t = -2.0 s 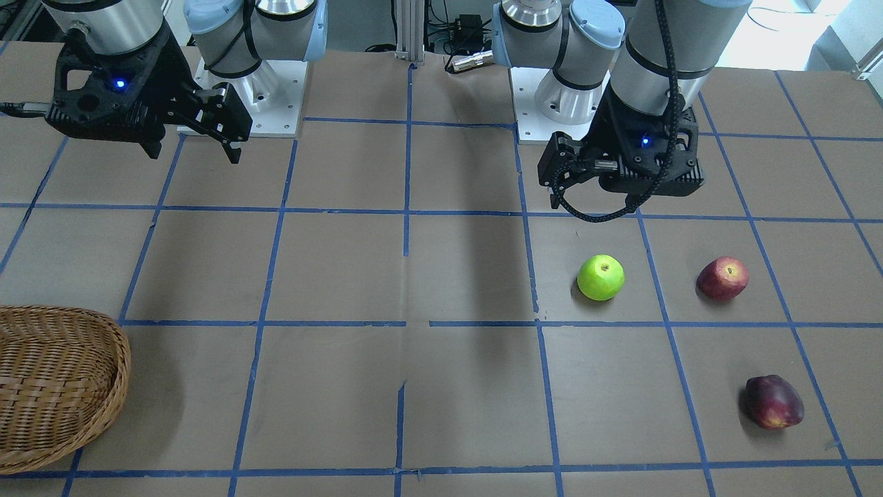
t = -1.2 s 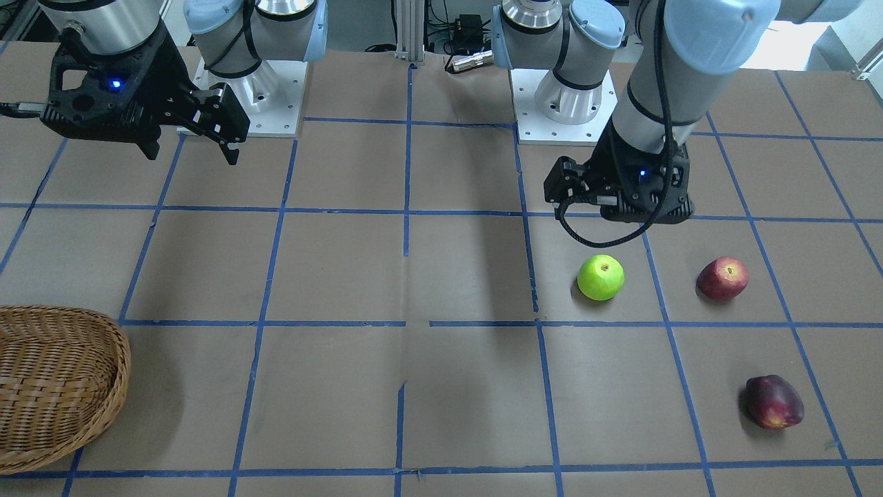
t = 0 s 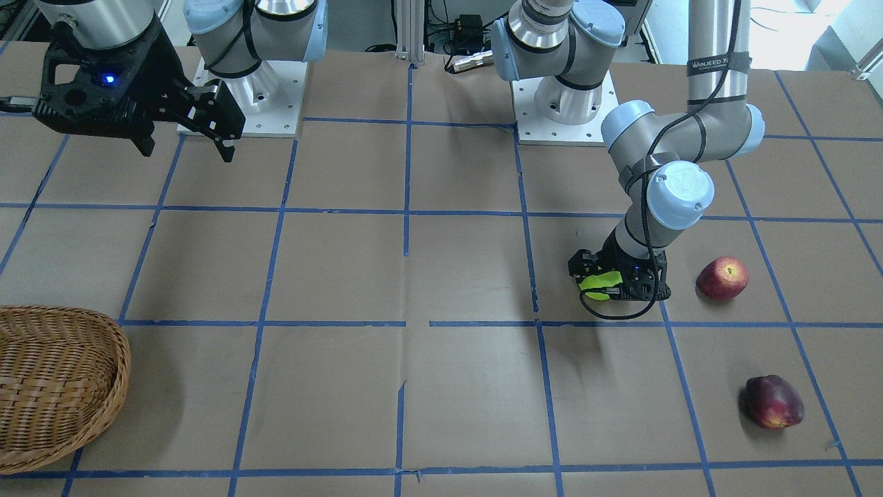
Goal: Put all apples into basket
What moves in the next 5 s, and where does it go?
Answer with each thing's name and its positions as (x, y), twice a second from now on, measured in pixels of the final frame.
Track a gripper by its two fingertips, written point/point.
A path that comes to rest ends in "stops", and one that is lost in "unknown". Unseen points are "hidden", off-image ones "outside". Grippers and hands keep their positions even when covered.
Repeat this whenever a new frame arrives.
green apple: (600, 277) (568, 294) (508, 309) (433, 323) (413, 327) stops
robot's left gripper: (626, 279)/(585, 280) (599, 294)/(557, 297) (493, 308)/(450, 319) (435, 317)/(392, 329) (454, 315)/(404, 327) (576, 305)/(521, 310) (691, 293)/(636, 287) (767, 292)/(715, 281) (757, 284)/(708, 275) (739, 287)/(693, 276) (731, 288)/(694, 279)
robot's right gripper: (229, 157)/(155, 151) (230, 157)/(156, 153) (231, 159)/(157, 154) (232, 160)/(159, 155) (233, 162)/(160, 157) (250, 200)/(181, 192) (336, 267)/(274, 259) (401, 293)/(345, 287) (427, 317)/(376, 310) (433, 321)/(384, 315) (435, 323)/(386, 316)

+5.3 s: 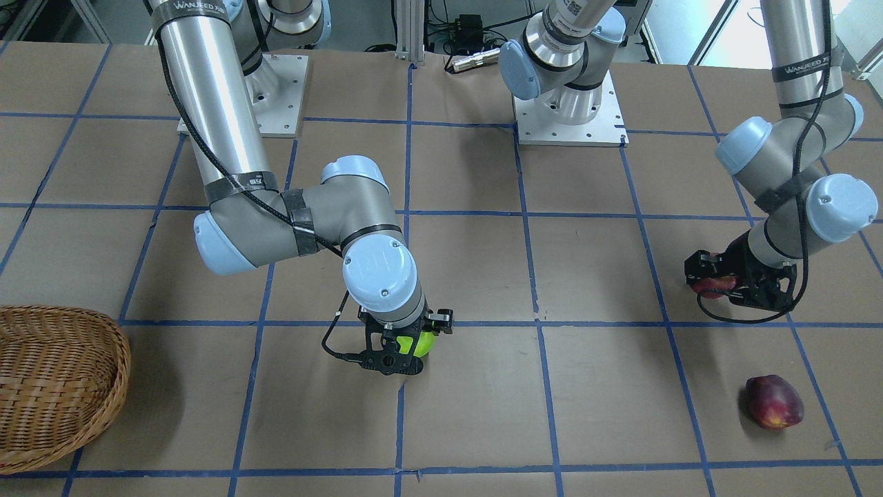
green apple: (411, 334) (257, 337) (103, 340) hidden hidden hidden hidden hidden hidden hidden hidden
red apple: (716, 277) (604, 293) (491, 308) (433, 314) (420, 313) stops
robot's left gripper: (721, 286)/(683, 281) (639, 290)/(599, 294) (510, 310)/(471, 320) (442, 310)/(404, 318) (443, 310)/(395, 321) (499, 320)/(448, 330) (652, 324)/(596, 324) (773, 349)/(713, 340) (823, 396)/(762, 387) (810, 403)/(755, 394) (800, 404)/(752, 395)
robot's right gripper: (434, 330)/(391, 324) (382, 331)/(335, 322) (158, 338)/(109, 323) (12, 361)/outside outside outside (30, 352)/outside (236, 345)/(177, 335) (371, 332)/(320, 317) (424, 327)/(376, 312) (435, 320)/(388, 307)

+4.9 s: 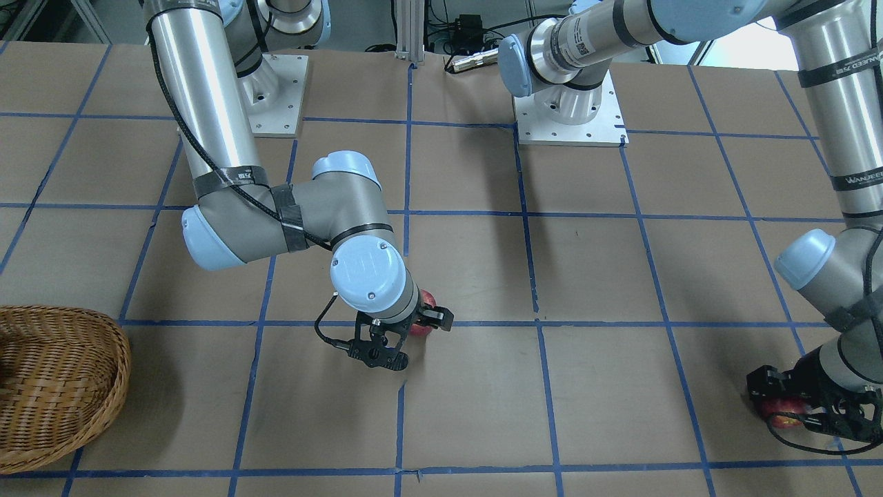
red apple: (415, 312) (415, 315) (336, 327) (212, 345) (87, 363) (30, 370) (8, 374) stops
dark purple apple: (780, 403) (729, 381) (634, 357) (523, 334) (412, 311) (397, 312) stops
robot's left gripper: (802, 404)/(753, 395) (759, 387)/(714, 378) (643, 337)/(601, 337) (497, 314)/(457, 325) (422, 303)/(381, 312) (429, 295)/(381, 304) (464, 259)/(410, 265) (539, 204)/(476, 199) (595, 177)/(532, 167) stops
robot's right gripper: (434, 321)/(387, 308) (438, 318)/(394, 306) (417, 329)/(377, 316) (275, 368)/(236, 346) (89, 376)/(42, 360) (29, 379)/outside (38, 376)/outside (37, 371)/outside (71, 353)/(10, 344) (226, 333)/(163, 332) (348, 299)/(293, 304)

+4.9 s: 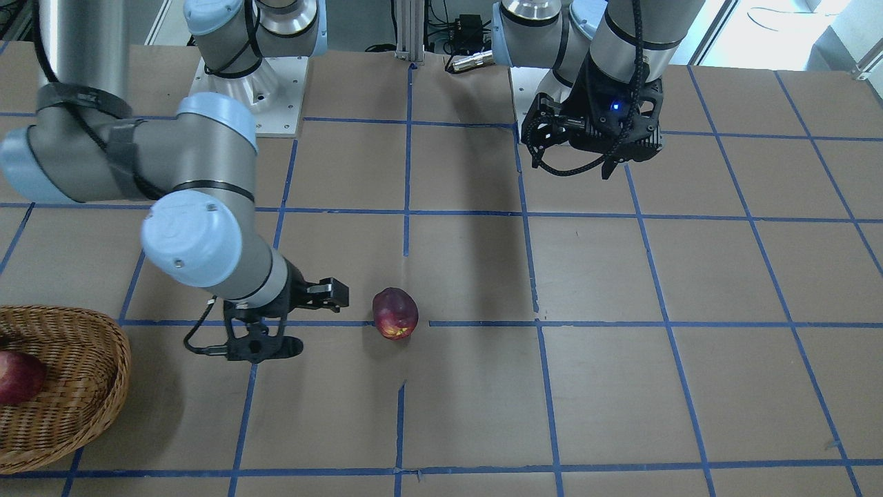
dark purple apple: (395, 313) (395, 313) (395, 313) (395, 313) (395, 315) (384, 318) (270, 337) (156, 356) (54, 373) (66, 370) (79, 367)
robot's right gripper: (332, 306)/(276, 309) (389, 287)/(336, 298) (418, 310)/(368, 324) (415, 309)/(366, 321) (415, 309)/(368, 322) (415, 314)/(374, 325) (375, 331)/(330, 339) (141, 377)/(93, 367) (80, 385)/(30, 374) (91, 381)/(41, 375) (94, 365)/(34, 358)

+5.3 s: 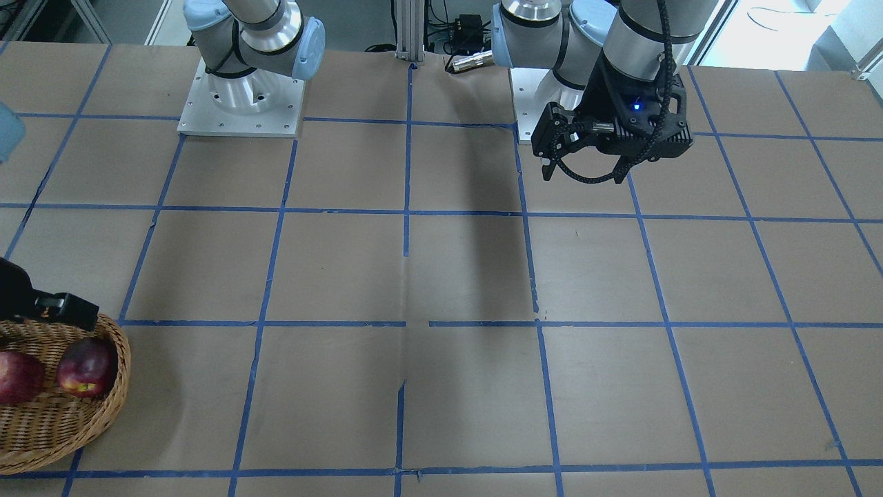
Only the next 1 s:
robot's right gripper: (94, 323)/(29, 316) (140, 244)/(75, 234) (225, 200)/(158, 190)

